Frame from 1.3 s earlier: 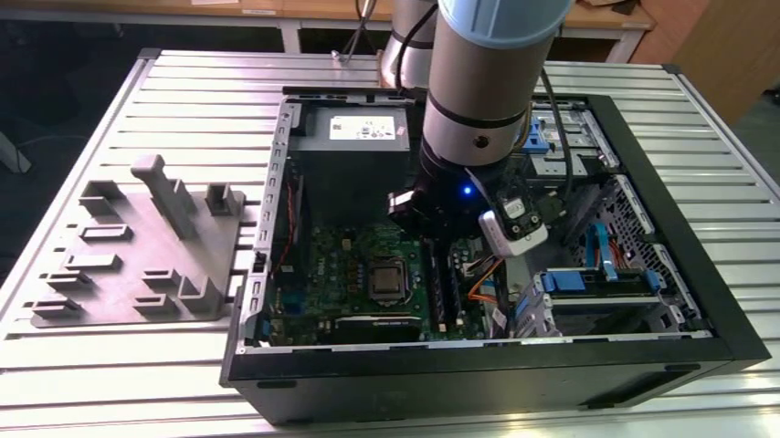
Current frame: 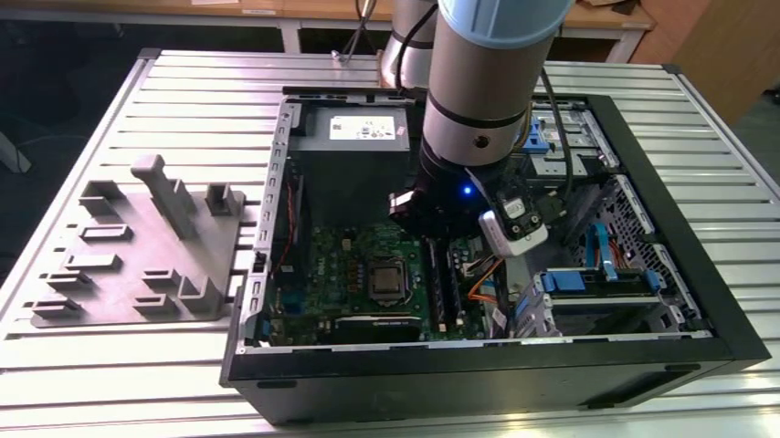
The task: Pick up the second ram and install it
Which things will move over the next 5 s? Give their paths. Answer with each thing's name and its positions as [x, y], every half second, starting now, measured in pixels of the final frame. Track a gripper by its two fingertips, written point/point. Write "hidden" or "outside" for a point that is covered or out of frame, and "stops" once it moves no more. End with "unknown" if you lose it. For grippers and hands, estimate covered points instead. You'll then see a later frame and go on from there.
gripper: [441, 254]/[441, 254] [441, 254]/[441, 254] [440, 253]/[440, 253] [439, 247]/[439, 247] [438, 241]/[438, 241] [438, 239]/[438, 239] stops

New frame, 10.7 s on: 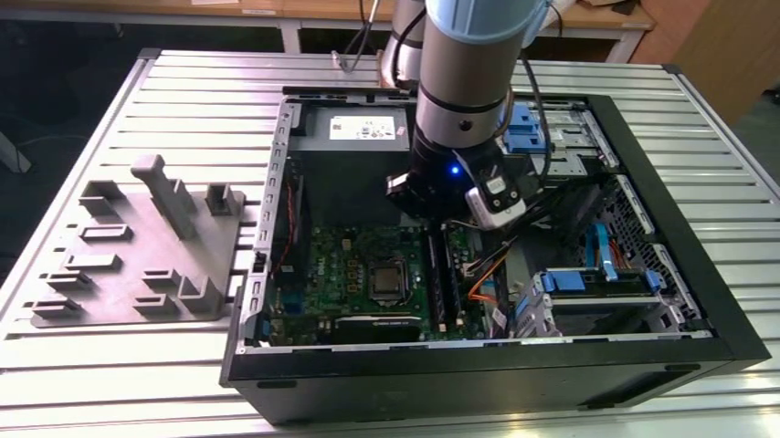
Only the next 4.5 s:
gripper: [434, 234]/[434, 234] [435, 233]/[435, 233] [435, 235]/[435, 235] [436, 243]/[436, 243] [438, 257]/[438, 257] [440, 268]/[440, 268] [441, 278]/[441, 278] [442, 285]/[442, 285] [443, 289]/[443, 289] [443, 293]/[443, 293]

